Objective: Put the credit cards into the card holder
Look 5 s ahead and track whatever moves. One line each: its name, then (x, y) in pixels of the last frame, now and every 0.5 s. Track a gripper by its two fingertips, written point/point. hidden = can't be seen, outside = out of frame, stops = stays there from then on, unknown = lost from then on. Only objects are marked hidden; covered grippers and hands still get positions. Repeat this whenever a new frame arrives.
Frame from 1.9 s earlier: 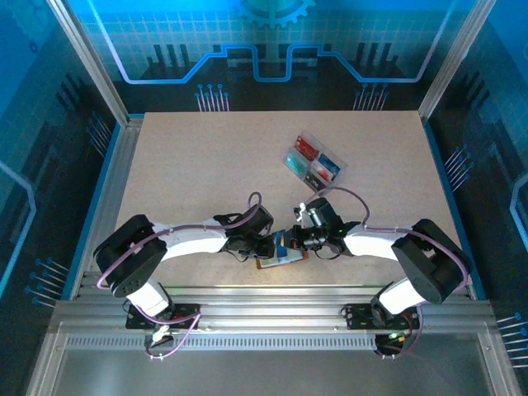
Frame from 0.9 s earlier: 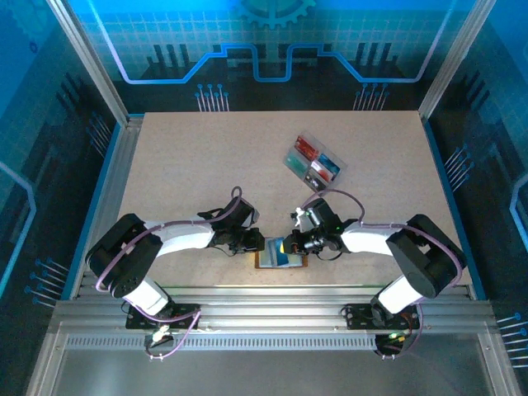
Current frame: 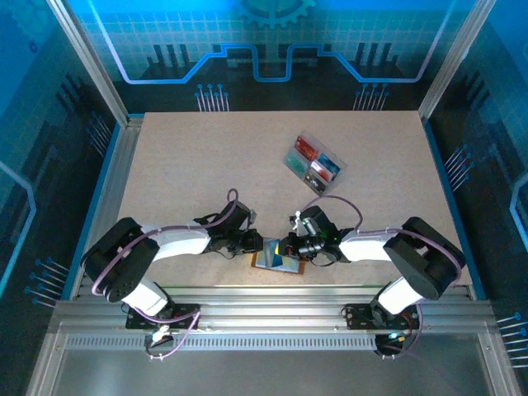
brown card holder with clear sleeves: (279, 256) (282, 251) (283, 250) (286, 250) (288, 250) (288, 250) (288, 251) (288, 251) (287, 252) (287, 253) (284, 257)
robot's right gripper: (278, 250)/(278, 251) (282, 247)/(282, 247) (275, 248)/(277, 249) (271, 248)/(285, 248) (285, 253)/(306, 249) (290, 238)/(303, 234) (290, 241)/(301, 237) (290, 243)/(295, 241) (284, 242)/(285, 241) (270, 248)/(282, 245) (258, 255)/(273, 251)

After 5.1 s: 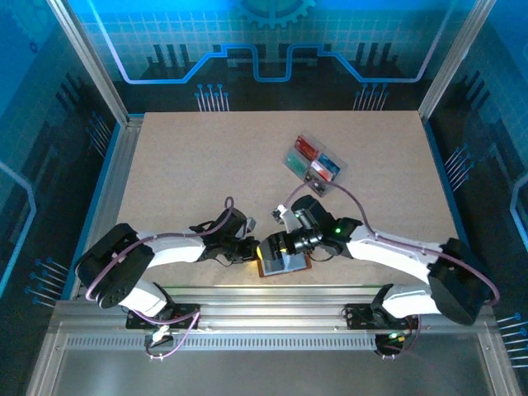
robot's left gripper: (259, 257)/(263, 255) (256, 255)/(261, 254) (255, 258)/(260, 256) (257, 257)/(262, 256) (258, 257)/(263, 255) (259, 256)/(263, 255) (259, 256)/(264, 255) (259, 256)/(266, 254) (256, 253)/(262, 251) (258, 246)/(260, 245) (265, 245)/(267, 244)
robot's right gripper: (260, 252)/(274, 247) (293, 251)/(306, 249) (290, 265)/(305, 262) (286, 265)/(302, 262) (284, 263)/(302, 258) (284, 261)/(303, 254) (276, 259)/(294, 252) (261, 266)/(278, 258) (254, 269)/(271, 261) stops

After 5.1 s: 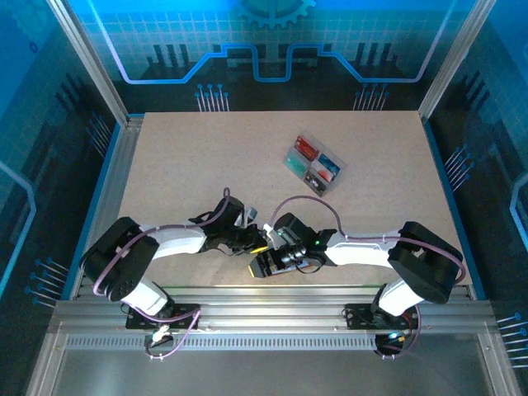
robot's right gripper: (252, 269)/(269, 262) (254, 269)/(271, 260) (297, 184)/(326, 182) (324, 161)/(344, 157) (328, 162)/(344, 157) (331, 163)/(342, 160) (332, 163)/(340, 161) (336, 161)/(341, 159) (339, 160)/(345, 158) stops

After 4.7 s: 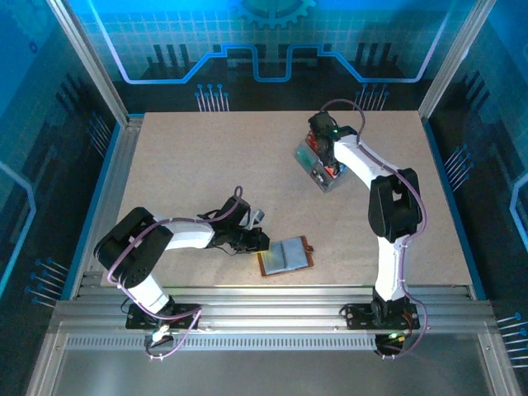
blue patterned credit card: (335, 161) (335, 161) (335, 160) (335, 160) (335, 159) hidden hidden (293, 223) (290, 230) (287, 238) (288, 239)
robot's right gripper: (337, 159)/(346, 156) (338, 160)/(346, 158) (341, 158)/(347, 156) (342, 157)/(347, 156) (343, 155)/(345, 154) (339, 155)/(340, 155) (330, 150)/(330, 150) (303, 201)/(304, 201) (295, 241)/(295, 240) stops

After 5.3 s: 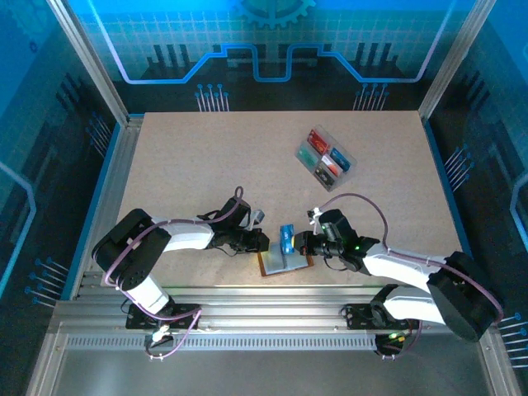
blue patterned credit card: (287, 239) (284, 243) (283, 252) (281, 256) stops
robot's left gripper: (266, 249)/(269, 249) (266, 249)/(269, 249) (266, 249)/(269, 249) (266, 249)/(269, 249) (263, 251)/(267, 251) (255, 258)/(257, 258) stops
robot's right gripper: (293, 240)/(293, 240) (291, 243)/(291, 243) (292, 254)/(293, 254) (290, 257)/(290, 257) (285, 256)/(286, 256) (287, 257)/(287, 257) (286, 256)/(286, 256) (281, 259)/(281, 259) (280, 254)/(295, 253) (295, 247)/(318, 243) (309, 243)/(337, 236)

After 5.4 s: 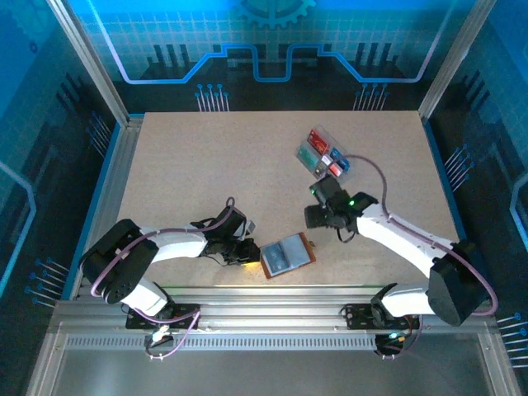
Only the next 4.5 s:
robot's right gripper: (313, 217)/(338, 214) (333, 161)/(347, 161) (338, 160)/(348, 158) (337, 161)/(351, 157) (292, 223)/(297, 220) (290, 243)/(298, 239) (290, 246)/(298, 242) (290, 244)/(290, 244) (289, 246)/(299, 241) (291, 242)/(302, 237)

